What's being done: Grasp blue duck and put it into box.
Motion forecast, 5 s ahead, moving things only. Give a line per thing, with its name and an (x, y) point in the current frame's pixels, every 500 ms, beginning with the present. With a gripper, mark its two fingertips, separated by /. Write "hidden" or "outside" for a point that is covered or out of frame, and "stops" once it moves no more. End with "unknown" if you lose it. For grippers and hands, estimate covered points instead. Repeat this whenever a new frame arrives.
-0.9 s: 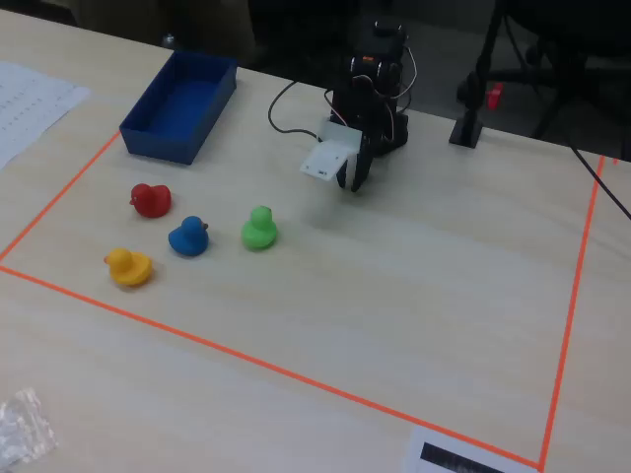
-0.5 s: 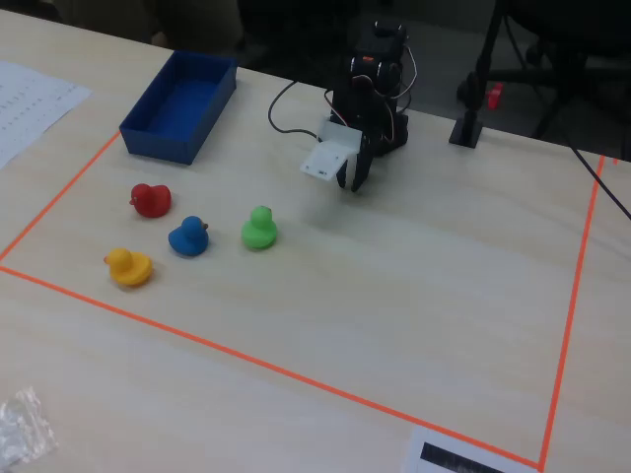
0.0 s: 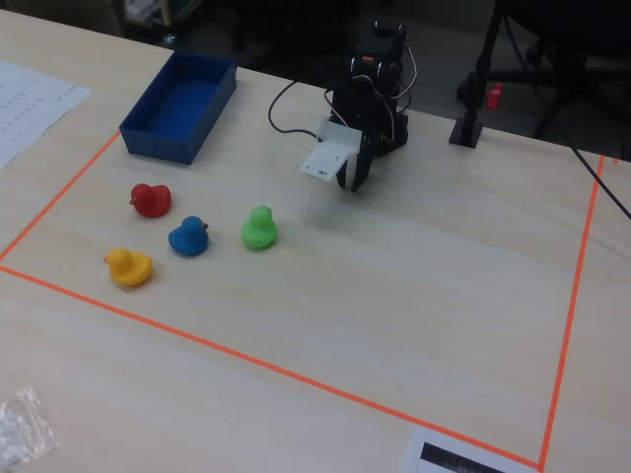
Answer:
blue rubber duck: (189, 237) (189, 237) (189, 237) (189, 237) (189, 237) (189, 237) (189, 237) (189, 237) (188, 237) (188, 220) (271, 190)
gripper: (345, 190)/(350, 192) (348, 191)/(353, 192) (326, 184)/(333, 187) (178, 115)/(187, 128) (170, 171)/(180, 189) (172, 195)/(182, 215) (176, 210)/(189, 230) (170, 220)/(183, 240) (175, 233)/(188, 254) (175, 227)/(178, 232) (254, 198)/(258, 201)

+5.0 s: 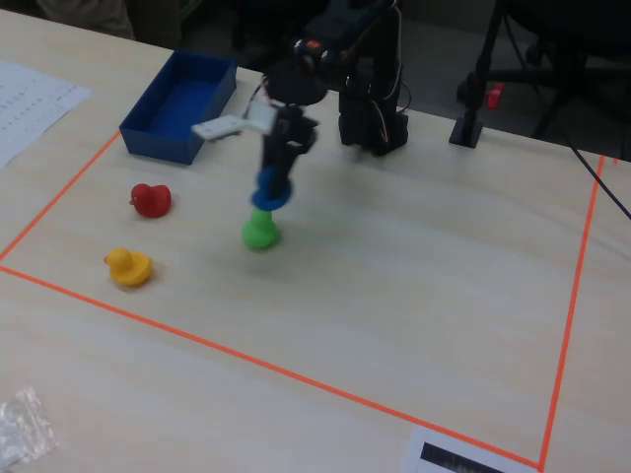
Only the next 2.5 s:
blue rubber duck: (271, 190) (256, 161) (184, 72) (180, 85) (178, 113) (175, 121)
gripper: (254, 198)/(258, 201) (251, 167)/(255, 170) (182, 72)/(180, 76) (176, 82)/(173, 87) (159, 78)/(149, 92) (287, 164)/(287, 164)

